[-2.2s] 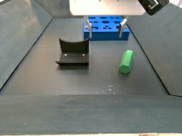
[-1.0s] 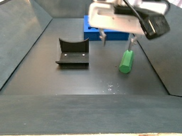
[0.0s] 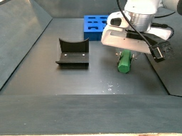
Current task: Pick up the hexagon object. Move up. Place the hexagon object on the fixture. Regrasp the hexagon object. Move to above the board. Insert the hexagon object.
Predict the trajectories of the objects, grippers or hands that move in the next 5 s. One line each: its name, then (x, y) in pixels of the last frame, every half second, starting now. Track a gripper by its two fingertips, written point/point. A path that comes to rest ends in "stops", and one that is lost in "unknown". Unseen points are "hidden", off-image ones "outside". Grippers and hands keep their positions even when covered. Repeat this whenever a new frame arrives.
green hexagonal peg: (125, 61) (125, 61) (125, 60) (126, 58) (128, 50) (130, 40) (133, 28) (133, 14) (126, 1) hidden hidden
gripper: (120, 62)/(129, 64) (120, 61)/(129, 63) (120, 60)/(129, 63) (120, 58)/(129, 60) (122, 49)/(132, 52) (124, 40)/(134, 42) (127, 29)/(138, 31) (127, 15)/(139, 17) outside outside outside

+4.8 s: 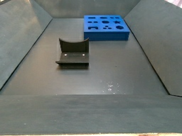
green hexagonal peg: hidden (101, 1) (92, 12) (86, 15) (78, 16) (75, 20) (75, 36) (74, 47) stops
gripper: outside (93, 1)/(105, 2) (85, 15)/(96, 15) (78, 17)/(90, 17) (71, 17)/(83, 17) (68, 20)/(80, 19) (70, 37)/(80, 36) (69, 48)/(78, 48) (63, 49)/(84, 49) (60, 37)/(82, 36) (58, 23)/(82, 23)

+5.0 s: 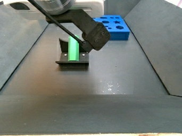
gripper: (58, 23)/(82, 23) (58, 7)/(83, 5) (60, 5)/(83, 2) (59, 7)/(83, 3) (59, 6)/(84, 3) (59, 4)/(85, 3) (59, 4)/(85, 3) (63, 23)/(87, 20) (65, 37)/(86, 34) (65, 46)/(85, 44) (69, 46)/(81, 45)

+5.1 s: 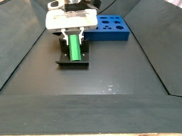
green hexagonal peg: (75, 48) (77, 39) (79, 20) (82, 4) hidden hidden hidden hidden hidden hidden (108, 0)
gripper: (71, 46)/(80, 45) (72, 35)/(82, 34) (74, 17)/(85, 17) outside outside outside outside outside outside outside outside

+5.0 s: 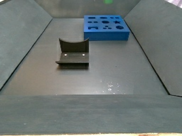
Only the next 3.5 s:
green hexagonal peg: (108, 0) (116, 4) (119, 10) (121, 15) (121, 19) (119, 24) (116, 26) (114, 27)
blue board with shaped holes: (106, 28) (106, 28) (106, 28) (106, 28) (107, 28) (105, 28) (102, 27) (101, 27)
gripper: outside (112, 0)/outside (117, 8)/(124, 8) (117, 14)/(124, 15) (118, 16)/(125, 17) (115, 20)/(122, 21) (112, 23)/(118, 25) (111, 23)/(117, 25)

